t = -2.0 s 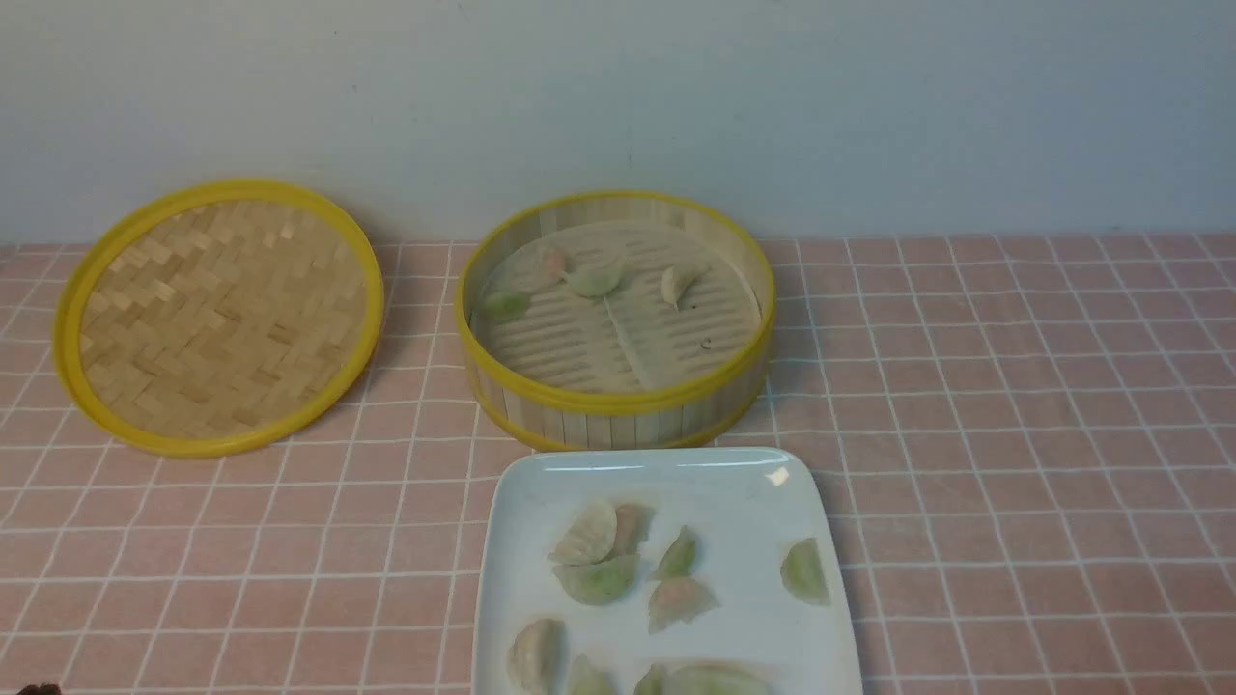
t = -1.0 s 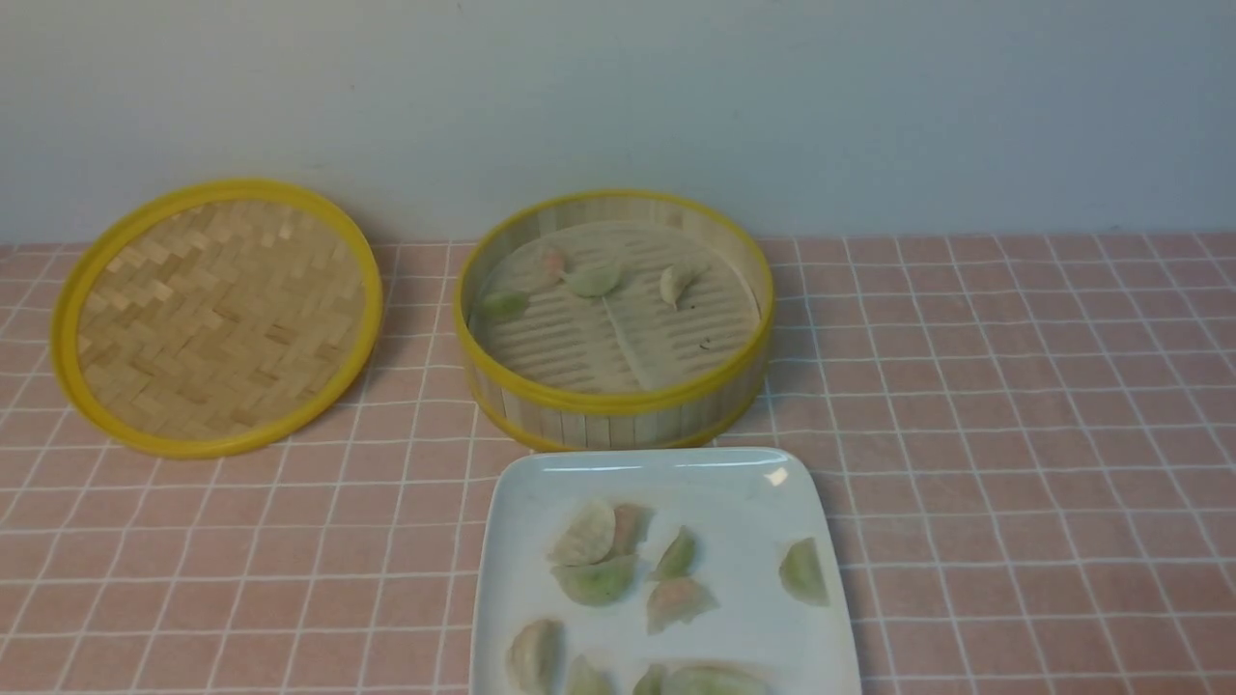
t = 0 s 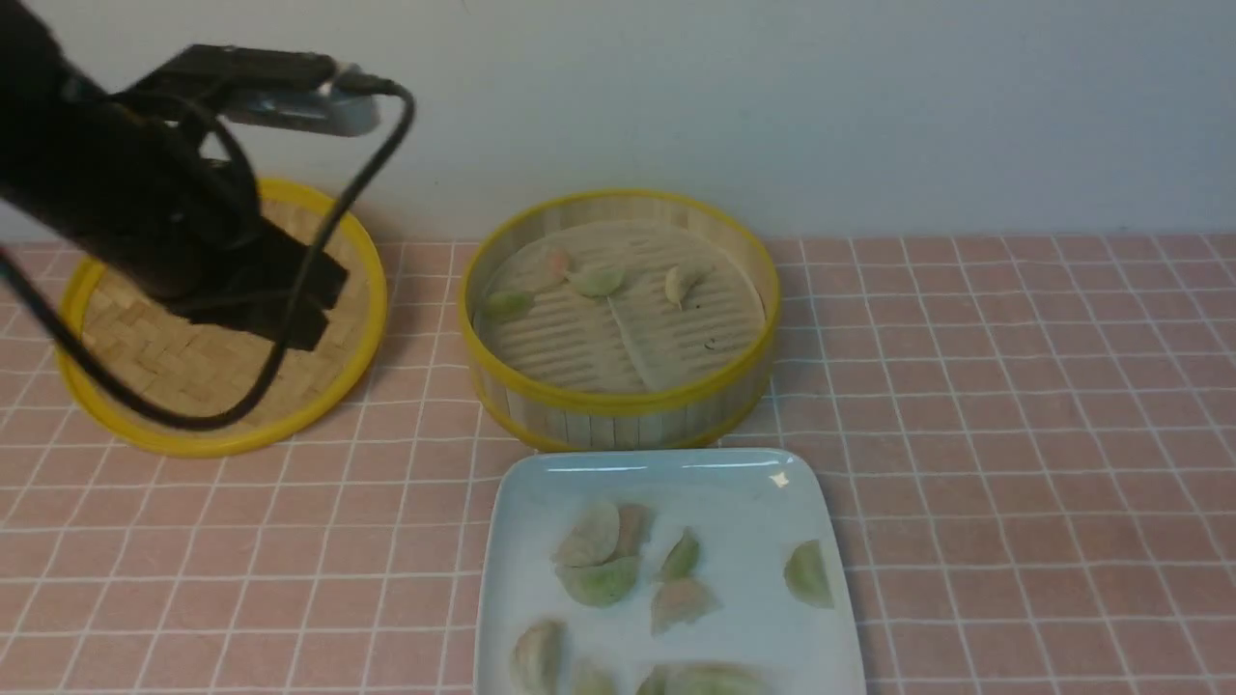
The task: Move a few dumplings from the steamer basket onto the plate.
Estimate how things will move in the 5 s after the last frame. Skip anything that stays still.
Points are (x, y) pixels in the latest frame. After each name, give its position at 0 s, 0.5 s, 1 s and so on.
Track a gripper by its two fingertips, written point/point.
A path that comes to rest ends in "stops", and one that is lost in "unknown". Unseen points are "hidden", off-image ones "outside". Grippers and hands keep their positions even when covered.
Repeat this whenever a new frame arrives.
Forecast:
green dumpling: (504, 305) (504, 305) (504, 305) hidden (496, 317) (495, 317) (494, 322) (492, 215) (479, 374) (493, 540) (530, 558)
robot's left gripper: (306, 334)/(306, 334) (477, 228)/(480, 229) (501, 260)/(539, 286) (507, 298)/(514, 304) (522, 208)/(522, 208) (476, 275)/(510, 302) (491, 316)/(521, 335) (484, 207)/(508, 218) (485, 360)/(514, 366) (508, 514)/(534, 521) (504, 507)/(549, 522)
robot's right gripper: outside outside (1216, 460)/(1216, 460) (1212, 457)/(1212, 457) (1182, 450)/(1182, 450) (1174, 459)/(1174, 459) (1175, 451)/(1175, 451) (1175, 451)/(1175, 451) (1172, 450)/(1172, 450) (1171, 408)/(1171, 408) (1030, 219)/(1030, 219)

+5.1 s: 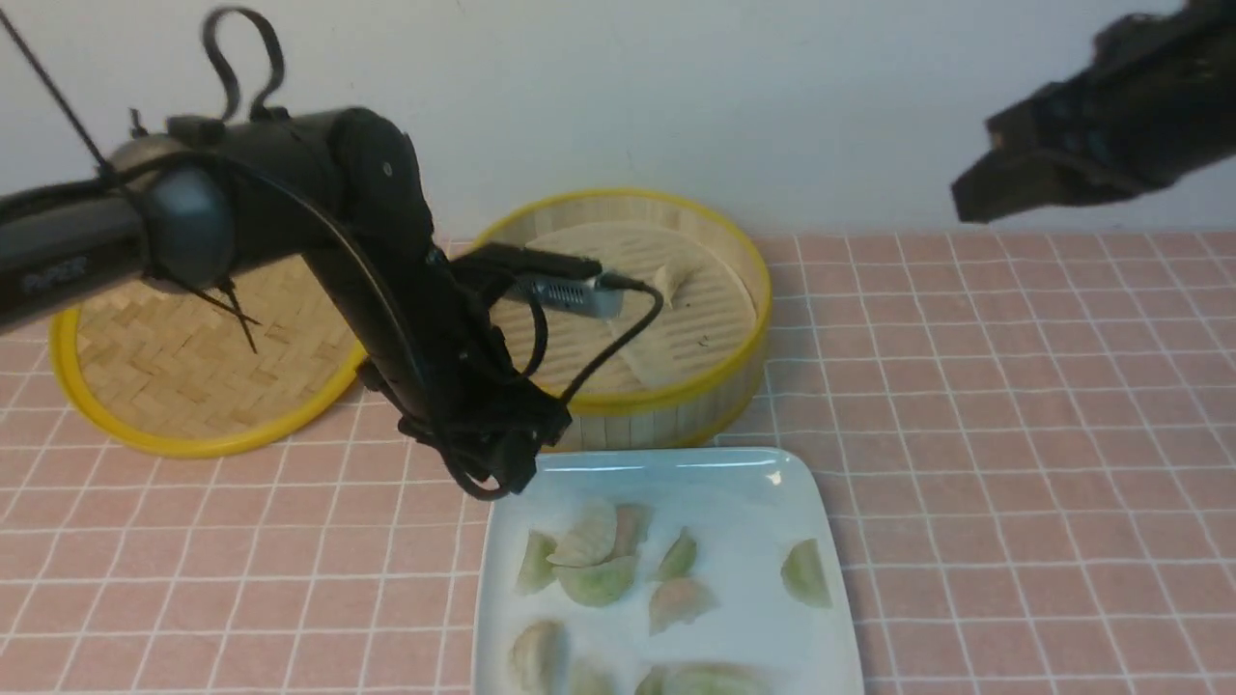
white dumpling: (672, 284) (675, 286) (678, 288) (698, 218) (718, 149) hidden hidden (728, 579) stops
robot's left gripper: (498, 474)/(525, 485) (386, 329)/(386, 329) (247, 281)/(247, 281) (238, 280)/(238, 280) (227, 276)/(227, 276) (221, 275)/(221, 275) (243, 281)/(243, 281) (277, 290)/(277, 290) (322, 300)/(322, 300) (184, 300)/(184, 300) (7, 541)/(7, 541)
robot's right gripper: (958, 203)/(959, 203) (728, 193)/(752, 188) (654, 287)/(699, 265) (660, 300)/(681, 287) (677, 149)/(694, 144) (769, 480)/(787, 473) (702, 574)/(766, 547) (928, 378)/(930, 377) outside outside outside

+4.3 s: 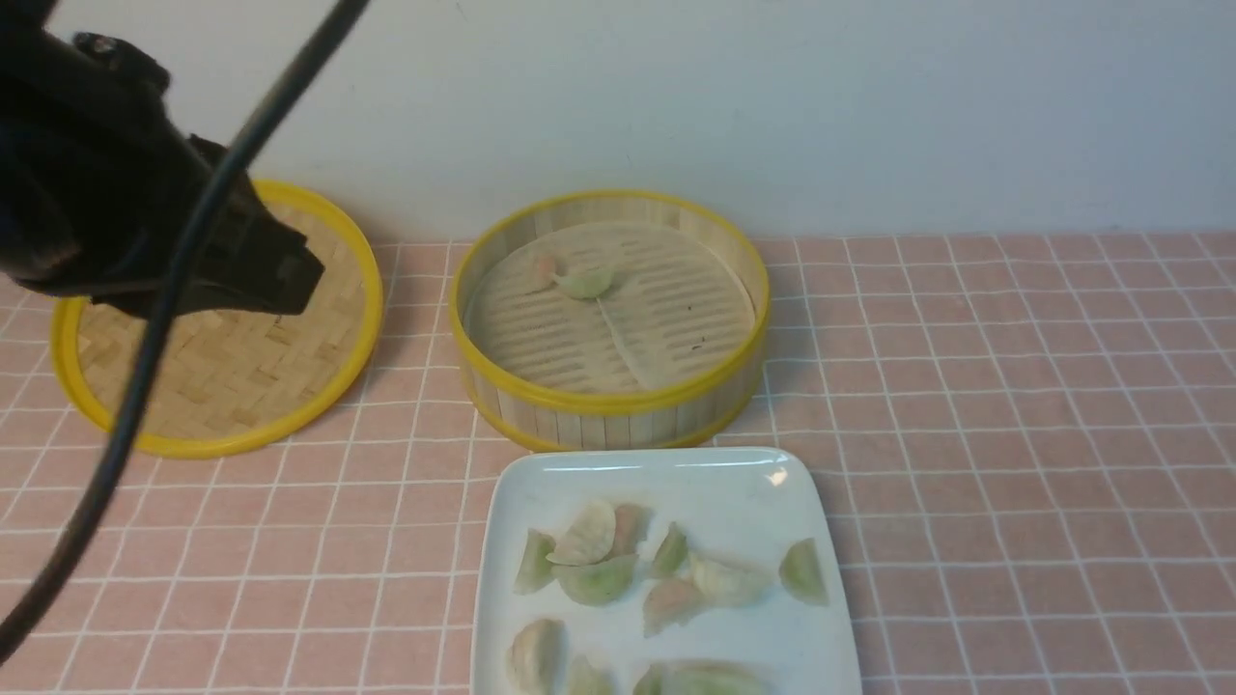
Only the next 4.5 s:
robot's left gripper: (303, 288)/(303, 288) (52, 415)/(52, 415) outside (40, 643)/(40, 643) outside stops

